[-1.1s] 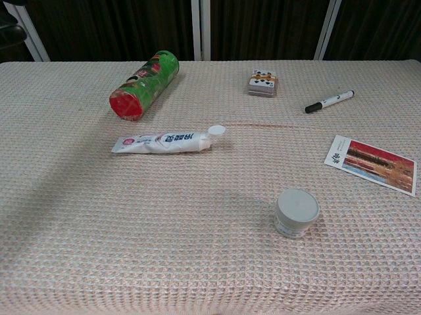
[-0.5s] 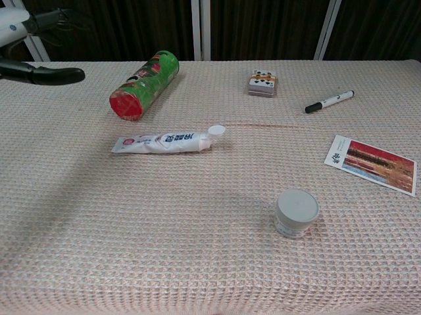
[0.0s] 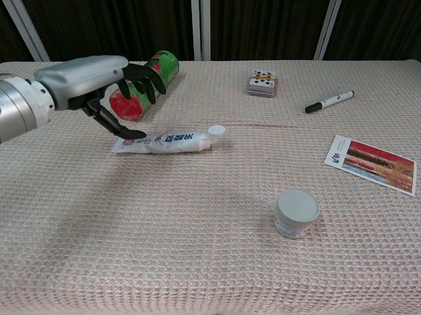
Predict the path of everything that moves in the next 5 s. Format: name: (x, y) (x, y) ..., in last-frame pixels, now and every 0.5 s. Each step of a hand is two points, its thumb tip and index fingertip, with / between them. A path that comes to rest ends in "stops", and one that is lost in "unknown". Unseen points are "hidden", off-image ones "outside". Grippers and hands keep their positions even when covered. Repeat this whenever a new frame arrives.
white toothpaste tube: (169, 142) (169, 142) (169, 142) (171, 142) (182, 133) (215, 105) (249, 89) (261, 77) (262, 62) (262, 57) (262, 52)
left robot hand: (145, 135)/(164, 93) (161, 149)/(180, 123) (157, 154)/(170, 132) (159, 150)/(167, 133) (168, 141)/(176, 124) (200, 119)/(207, 97) (233, 106)/(239, 83) (246, 96)/(249, 73) (249, 81)/(251, 57) (249, 75)/(251, 51) (252, 69)/(251, 44)
right robot hand: outside outside outside outside outside outside outside outside (240, 0)/(253, 0) (233, 0)/(243, 0) (252, 0)/(252, 0)

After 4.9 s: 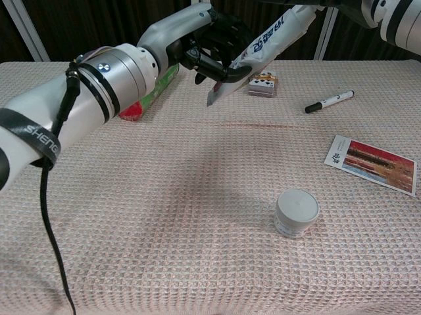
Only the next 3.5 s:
white toothpaste tube: (262, 52) (263, 51) (257, 44) (252, 44) (229, 55) (166, 92) (128, 131) (127, 138)
left robot hand: (251, 69)/(251, 45) (254, 68)/(251, 42) (254, 58)/(247, 33) (253, 53)/(242, 28) (231, 62)/(221, 37) (167, 96)/(166, 74) (122, 135)/(151, 85) outside
right robot hand: (249, 0)/(250, 0) (263, 0)/(260, 0) (263, 0)/(260, 0) (256, 0)/(253, 0) outside outside outside outside

